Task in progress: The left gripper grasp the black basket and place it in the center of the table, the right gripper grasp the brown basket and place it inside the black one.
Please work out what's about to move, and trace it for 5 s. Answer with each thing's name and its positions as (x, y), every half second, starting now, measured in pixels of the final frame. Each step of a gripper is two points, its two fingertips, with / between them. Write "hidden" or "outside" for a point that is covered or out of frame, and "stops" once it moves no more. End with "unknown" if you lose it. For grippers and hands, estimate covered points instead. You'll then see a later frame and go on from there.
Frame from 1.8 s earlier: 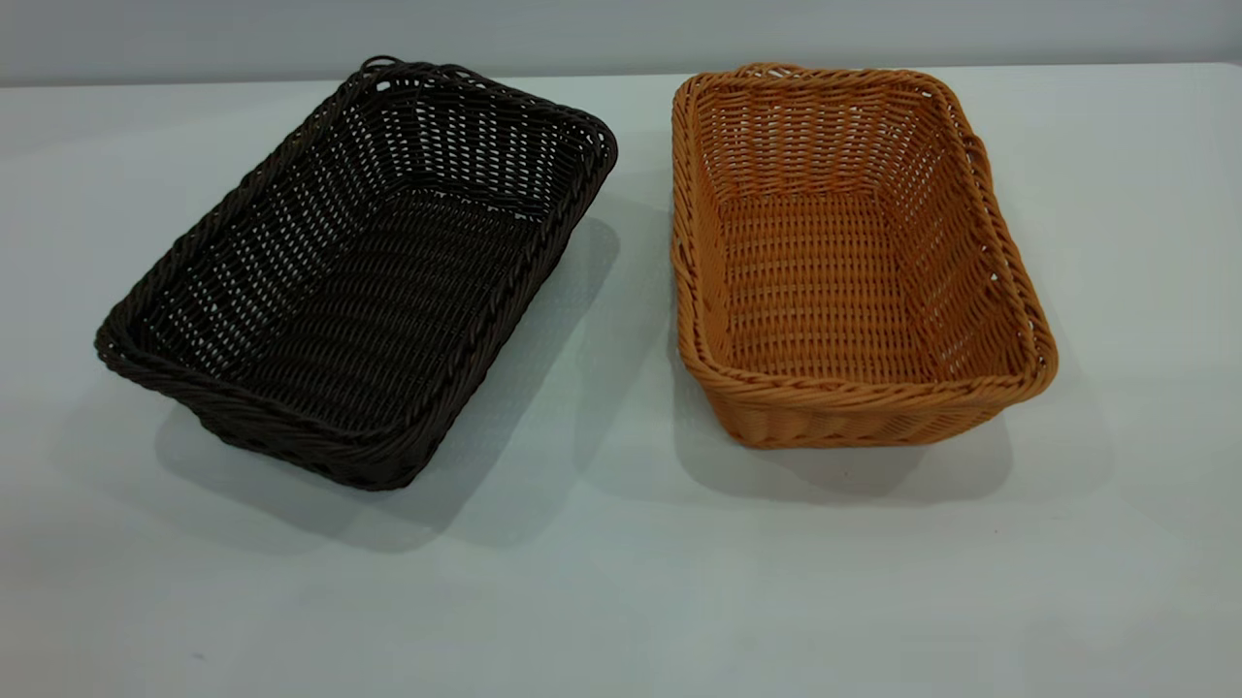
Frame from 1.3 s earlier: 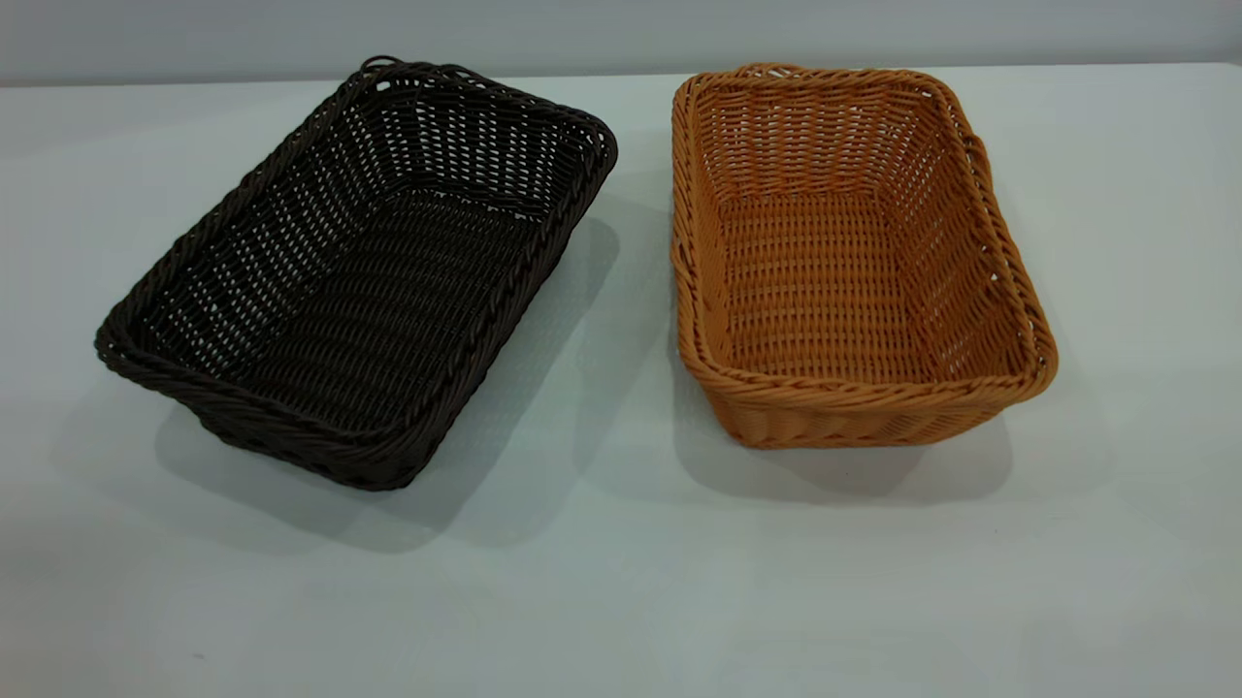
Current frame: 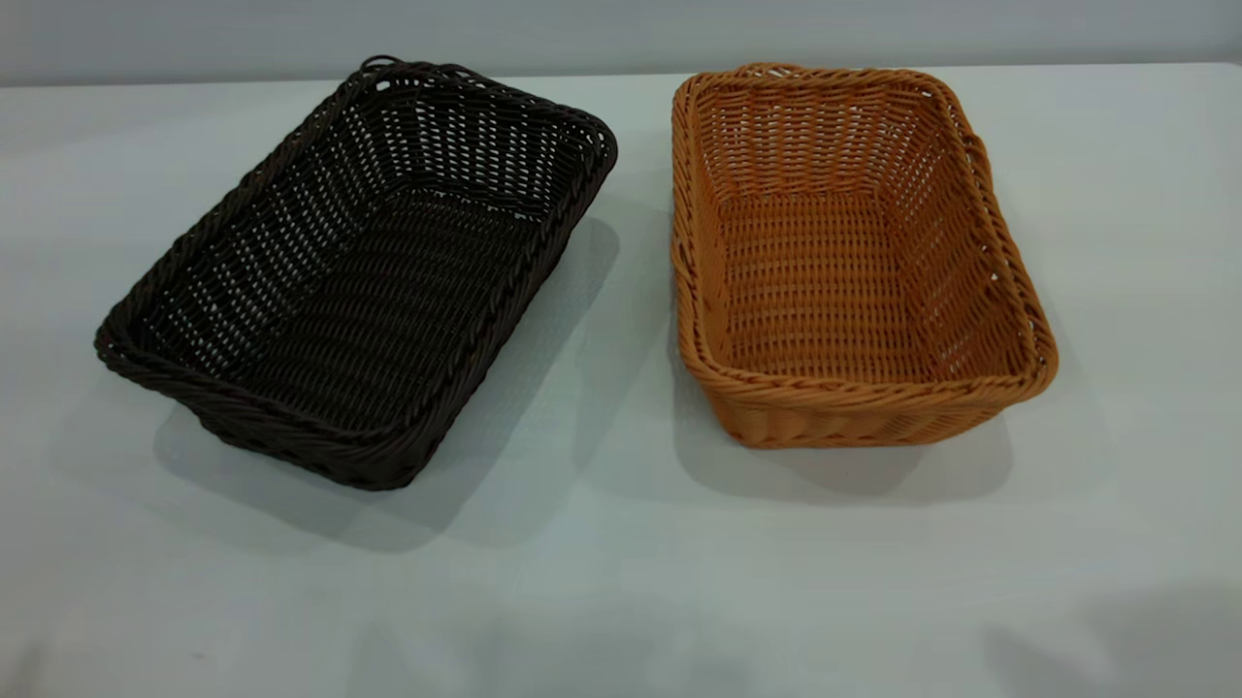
black wicker basket: (365, 275) (365, 275) (365, 275) (365, 275) (365, 275) (368, 272) (374, 265) (380, 258) (431, 274) (484, 292) (537, 309)
brown wicker basket: (850, 256) (850, 256) (850, 256) (850, 255) (850, 253) (839, 245) (818, 231) (796, 218) (797, 151) (798, 82) (800, 13)
robot's left gripper: outside outside outside outside outside/(93, 54) (213, 186)/(286, 195) (259, 282)/(299, 288) (275, 274)/(285, 276) (358, 233)/(363, 240) (503, 236)/(502, 246) (550, 215)/(549, 228)
robot's right gripper: outside (900, 205)/(944, 318) (798, 324)/(837, 423) (784, 356)/(819, 440) (824, 356)/(857, 433) (824, 356)/(861, 432) (836, 397)/(860, 444) (852, 350)/(856, 360) (928, 72)/(933, 81) (965, 27)/(972, 36) (966, 15)/(974, 24)

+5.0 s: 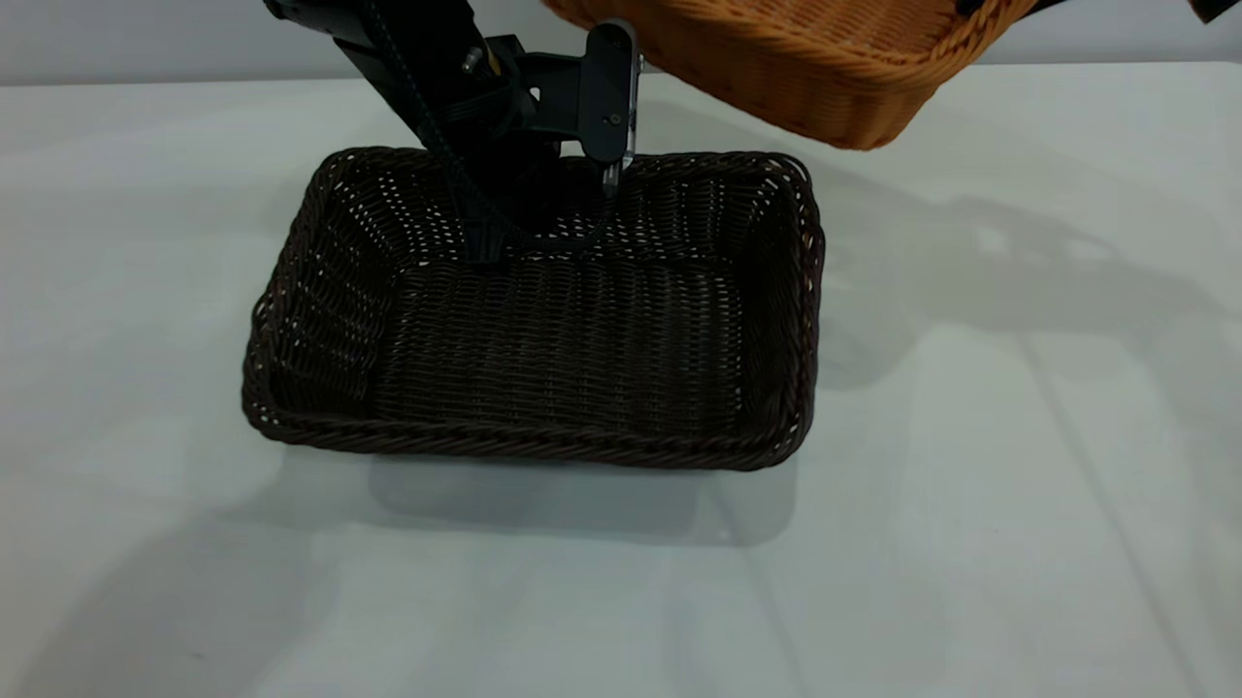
black wicker basket: (541, 310) (568, 295) (569, 295) (569, 295) (562, 300) stops
brown wicker basket: (800, 8) (824, 0) (843, 0) (606, 112) (571, 200) (559, 242) stops
robot's left gripper: (552, 212)/(551, 227) (569, 163)/(571, 220) (408, 27)/(416, 85) outside outside outside outside stops
robot's right gripper: (968, 10)/(975, 19) outside outside (828, 118)/(839, 126) (778, 237)/(793, 242) (768, 215)/(856, 241) outside outside stops

